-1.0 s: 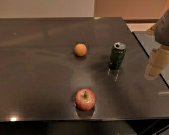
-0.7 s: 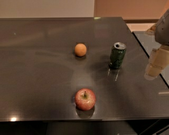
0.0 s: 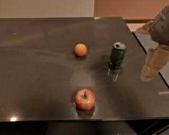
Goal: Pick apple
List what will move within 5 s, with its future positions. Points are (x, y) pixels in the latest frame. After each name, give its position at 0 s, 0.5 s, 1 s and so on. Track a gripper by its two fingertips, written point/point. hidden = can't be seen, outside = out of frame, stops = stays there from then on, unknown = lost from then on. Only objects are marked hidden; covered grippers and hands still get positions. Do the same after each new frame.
red apple: (85, 99) (85, 99) (85, 99) (85, 99) (85, 99) (85, 99) (85, 99) (84, 98) (83, 96) (85, 85) (86, 75)
robot gripper: (137, 31)/(144, 80) (118, 38)/(131, 87) (101, 48)/(118, 98) (90, 60)/(110, 110) (84, 66)/(105, 116) (81, 71)/(101, 117) (80, 76)/(97, 114) (82, 84)/(92, 107) (81, 84)/(91, 105) (85, 73)/(93, 94) (86, 64)/(93, 83)

